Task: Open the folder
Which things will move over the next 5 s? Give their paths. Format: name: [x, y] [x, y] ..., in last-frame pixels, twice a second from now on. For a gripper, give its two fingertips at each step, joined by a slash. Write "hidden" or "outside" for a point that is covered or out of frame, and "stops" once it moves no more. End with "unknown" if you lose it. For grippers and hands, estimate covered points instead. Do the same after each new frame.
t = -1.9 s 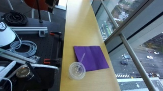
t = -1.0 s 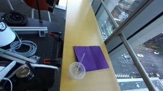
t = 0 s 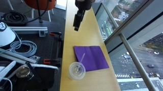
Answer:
gripper: [76, 30]/[79, 21] [88, 44]/[90, 34] [97, 58]/[97, 47] [102, 71]/[100, 57] [98, 70]/[95, 57] [91, 72]/[90, 59] [88, 73]/[87, 60] [88, 75]/[87, 62] [88, 73]/[87, 61] [88, 72]/[87, 60] [88, 71]/[88, 60]

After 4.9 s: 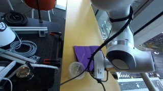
purple folder: [91, 58] [91, 58] [91, 57] [90, 57] [89, 58] [88, 58] [82, 49] [84, 46] [90, 53] [90, 61] [90, 62]
clear plastic cup with straw: [77, 71] [77, 71] [77, 71] [77, 71] [77, 71] [77, 71] [77, 71] [77, 71] [77, 71] [75, 75] [75, 75]
gripper: [88, 71]/[88, 60] [86, 71]/[86, 60] [85, 68]/[85, 62] [86, 64]/[86, 64] [89, 63]/[89, 63] [92, 54]/[92, 54] [83, 43]/[83, 43] [83, 32]/[83, 32] [91, 36]/[91, 36] [88, 45]/[88, 45] [85, 48]/[84, 48]

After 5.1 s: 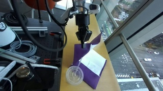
purple folder: [90, 62] [87, 60] [86, 59] [85, 57] [87, 55] [88, 53] [89, 53] [88, 55] stops
gripper: [85, 48]/[84, 48] [81, 45]/[81, 45] [76, 40]/[75, 40] [74, 36]/[74, 36] [74, 31]/[74, 31] [79, 30]/[78, 29] [80, 30]/[76, 30] [82, 26]/[77, 22] [84, 29]/[81, 21] [90, 29]/[86, 21] [90, 30]/[86, 21]

